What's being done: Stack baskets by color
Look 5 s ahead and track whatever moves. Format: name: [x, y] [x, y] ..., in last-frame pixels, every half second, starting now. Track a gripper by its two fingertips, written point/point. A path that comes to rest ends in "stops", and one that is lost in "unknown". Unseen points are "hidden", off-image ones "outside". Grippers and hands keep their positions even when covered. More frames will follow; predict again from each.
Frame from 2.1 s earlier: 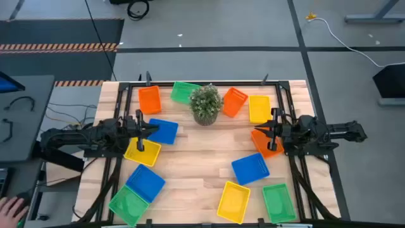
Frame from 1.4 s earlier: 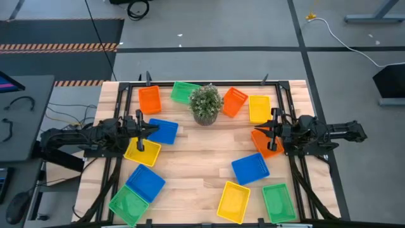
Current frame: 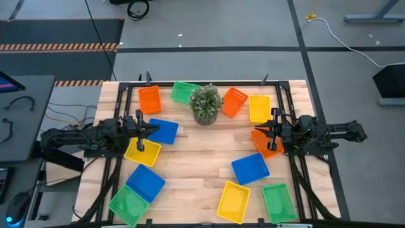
blue plastic basket: [250, 168] [250, 168] [250, 168] [250, 168] [249, 168] [243, 163] [231, 157] [197, 149] [188, 151] stops
robot's right gripper: [254, 128]/[254, 126] [282, 120]/[281, 118] [243, 136]/[243, 135] [234, 168]/[235, 167] [233, 177]/[239, 173] [232, 175]/[237, 171] [219, 169]/[219, 169] [191, 166]/[191, 166] [185, 166]/[185, 166] [184, 169]/[185, 167] [185, 168]/[184, 162]

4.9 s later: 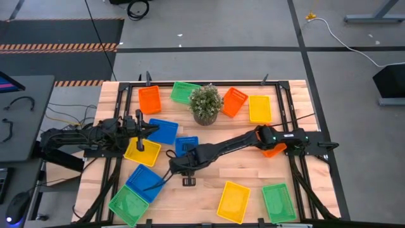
yellow plastic basket: [234, 202] [234, 202] [234, 202] [234, 202] [234, 200] [229, 183] [216, 153] [215, 147] stops
robot's right gripper: [183, 170]/[183, 164] [209, 160]/[210, 154] [231, 205]/[232, 198] outside/[231, 224] [228, 222]/[229, 212] [231, 199]/[231, 198] [216, 163]/[216, 163] [212, 161]/[212, 161] [214, 163]/[214, 162] [215, 166]/[215, 164] [217, 164]/[217, 157]

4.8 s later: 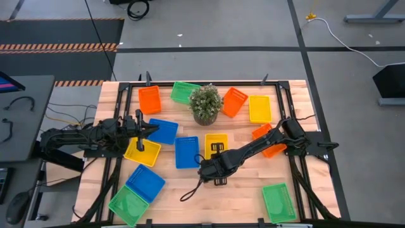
orange plastic basket: [269, 141] [269, 141] [269, 141] [269, 141] [260, 143] [249, 144] [248, 146] stops
robot's right gripper: [215, 165]/[215, 160] [238, 157]/[240, 150] [269, 158]/[271, 150] [277, 157]/[276, 150] [256, 157]/[256, 157] [249, 158]/[249, 157] [246, 162]/[246, 161] [246, 165]/[246, 158] [244, 178]/[246, 171] [252, 199]/[253, 191] outside/[255, 222]

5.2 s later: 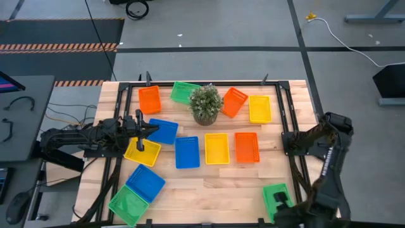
green plastic basket: [279, 203] [279, 203] [276, 182] [273, 162] [272, 149] stops
robot's right gripper: outside/[275, 221] outside/[281, 217] [277, 220]/[277, 217] [266, 193]/[266, 193] [268, 159]/[268, 159] [269, 159]/[269, 159] [268, 162]/[268, 160] [266, 162]/[266, 156] [240, 160]/[240, 154] [249, 123]/[251, 117] [252, 121]/[253, 115]

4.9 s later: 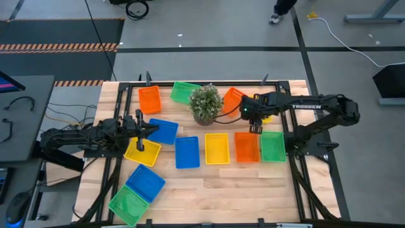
yellow plastic basket: [260, 109] [259, 110] [261, 110] [260, 110] [254, 112] [244, 117] [229, 158] [221, 149] [219, 146] stops
robot's right gripper: [252, 120]/[252, 113] [256, 121]/[256, 116] [257, 118]/[257, 113] [259, 125]/[259, 120] [257, 119]/[257, 118] [246, 124]/[246, 124] [230, 172]/[230, 172] [216, 165]/[216, 165] [216, 163]/[216, 162] [216, 163]/[216, 160] [214, 159]/[214, 156]

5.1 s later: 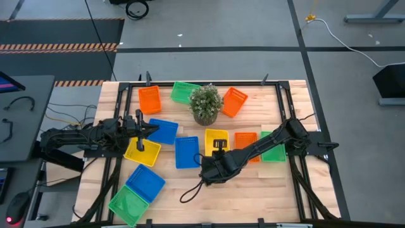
blue plastic basket: [146, 184] [146, 184] [146, 184] [146, 184] [146, 184] [146, 184] [146, 184] [146, 184] [149, 184] [161, 173] [180, 154]
robot's right gripper: [214, 159]/[214, 156] [215, 161]/[215, 154] [216, 170]/[215, 165] [207, 194]/[207, 194] [217, 211]/[217, 211] [176, 210]/[174, 207] [161, 191]/[156, 185] [163, 194]/[158, 190] [164, 192]/[161, 190] [169, 189]/[169, 189] [193, 163]/[193, 163]

